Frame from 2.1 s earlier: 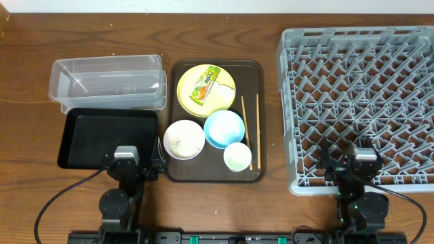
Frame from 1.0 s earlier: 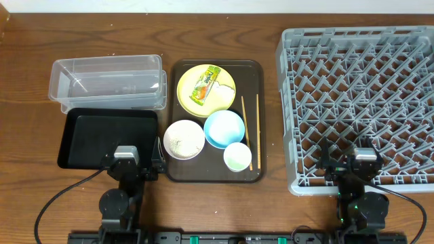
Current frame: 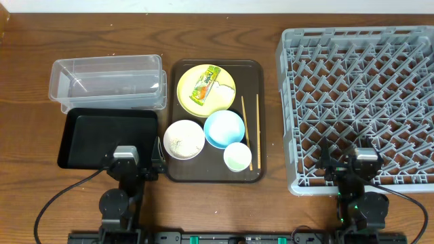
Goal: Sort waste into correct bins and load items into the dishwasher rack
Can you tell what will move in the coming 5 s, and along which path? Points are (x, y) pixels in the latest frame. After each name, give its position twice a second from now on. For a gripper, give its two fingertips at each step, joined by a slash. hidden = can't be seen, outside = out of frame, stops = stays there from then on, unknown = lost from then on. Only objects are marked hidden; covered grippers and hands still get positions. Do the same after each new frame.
green and yellow snack wrapper: (205, 85) (205, 85) (205, 85) (205, 85) (205, 85) (205, 85) (205, 85) (205, 85) (205, 85) hidden (139, 73)
robot's left gripper: (122, 139)/(158, 139) (126, 146)/(160, 144) (130, 149)/(165, 147) (133, 152)/(168, 150) (137, 131)/(171, 129) (153, 83)/(188, 88) (184, 80)/(212, 87) (189, 92)/(212, 97) (197, 96)/(204, 98) (180, 71)/(184, 72) (135, 71)/(138, 71)
robot's right gripper: (325, 137)/(363, 139) (324, 141)/(362, 143) (324, 137)/(362, 138) (316, 136)/(352, 136) (313, 136)/(349, 136) stops

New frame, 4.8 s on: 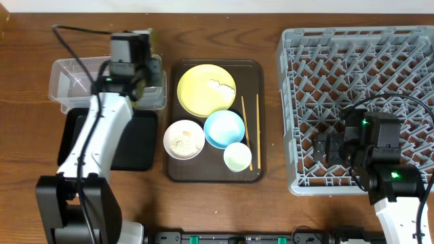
green and yellow snack wrapper: (144, 73) (131, 73) (132, 81) (136, 85) stops
crumpled white tissue: (222, 89) (222, 89) (222, 89) (222, 89) (222, 89) (222, 89) (222, 89) (222, 89) (222, 90) (221, 92) (207, 86)
robot's left gripper: (147, 66)/(150, 66) (127, 81)/(137, 75) (117, 71)/(133, 61) (155, 75)/(174, 69) (193, 81)/(219, 74) (208, 82)/(230, 75) (215, 90)/(229, 85) (215, 91)/(227, 87) (216, 91)/(227, 87) (221, 90)/(222, 90) (207, 87)/(207, 87)

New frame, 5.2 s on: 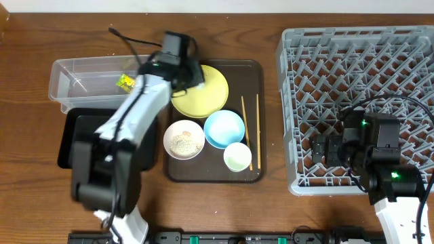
crumpled white tissue: (199, 82) (150, 79) hidden hidden hidden (108, 92) (108, 92) (108, 92) hidden hidden hidden
white cup: (237, 157) (237, 157) (237, 157) (237, 157) (237, 157) (237, 157) (237, 157) (233, 149) (223, 128) (212, 108) (220, 108)
robot's left gripper: (193, 74)/(194, 74) (137, 72)/(137, 71) (114, 80)/(123, 73) (117, 86)/(134, 77) (160, 128)/(180, 124) (198, 148)/(217, 149) (216, 150)/(234, 153) (223, 158)/(224, 158) (210, 149)/(210, 149) (192, 110)/(192, 110) (216, 116)/(216, 116)
robot's right gripper: (311, 140)/(345, 140) (311, 140)/(345, 140) (311, 140)/(345, 140) (311, 140)/(345, 140) (311, 140)/(346, 140) (310, 142)/(345, 141) (310, 142)/(345, 142) (310, 143)/(345, 143) (307, 141)/(340, 141) (279, 140)/(299, 131) (254, 138)/(261, 124)

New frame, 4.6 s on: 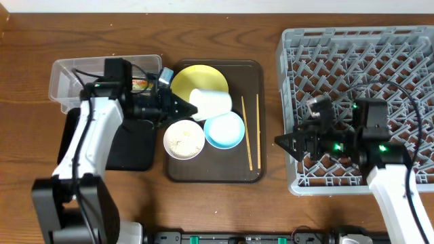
white cup: (210, 104) (222, 109) (232, 113) (236, 114) (237, 115) (238, 117) (239, 118) (249, 116) (277, 107) (314, 95) (344, 124)
robot's left gripper: (197, 110)/(198, 110) (217, 117)/(217, 117) (218, 117)/(218, 117) (223, 121)/(223, 120) (227, 124)/(227, 123) (226, 124)/(227, 123) (212, 130)/(218, 128) (177, 120)/(184, 118) (171, 119)/(179, 117) stops
robot's right gripper: (275, 139)/(291, 129) (251, 138)/(256, 122) (245, 135)/(247, 109) (241, 133)/(242, 104) (241, 130)/(242, 106) (241, 128)/(242, 108) (241, 127)/(243, 112) (244, 121)/(253, 111) (272, 111)/(288, 106) (312, 97)/(333, 96) (337, 128)/(360, 132)

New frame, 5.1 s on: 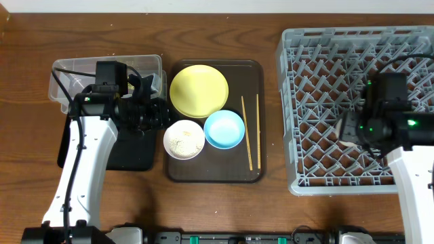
white cup: (351, 131) (353, 139) (355, 147) stops
light blue bowl: (224, 129) (224, 129) (224, 129) (224, 129) (224, 129) (224, 129) (224, 129) (224, 129) (224, 129) (226, 130) (236, 115)
robot's left gripper: (170, 119)/(179, 117) (170, 119)/(179, 117) (170, 120)/(179, 118) (170, 120)/(179, 118) (170, 120)/(179, 118) (149, 133)/(162, 130) (131, 139)/(149, 133) stops
robot's right gripper: (346, 129)/(369, 135) (354, 135)/(376, 143) (348, 143)/(369, 149) (342, 141)/(371, 151) (339, 141)/(372, 151) (301, 92)/(329, 93) (237, 117)/(258, 109) (238, 126)/(250, 123) (239, 129)/(246, 128) (243, 127)/(243, 127) (259, 104)/(259, 104)

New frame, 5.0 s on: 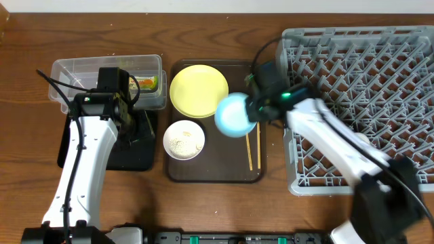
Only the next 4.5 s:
light blue bowl: (236, 115) (290, 64) (332, 45) (366, 46) (360, 53) (353, 59) (346, 65) (338, 70) (334, 72) (334, 72)
robot's right gripper: (259, 104)/(259, 104) (323, 53)/(323, 53) (363, 45)/(363, 45) (376, 45)/(376, 45) (390, 50)/(390, 50) (376, 55)/(376, 55) (338, 64)/(345, 60) (317, 75)/(327, 70) (255, 69)/(269, 65) (224, 88)/(235, 86)

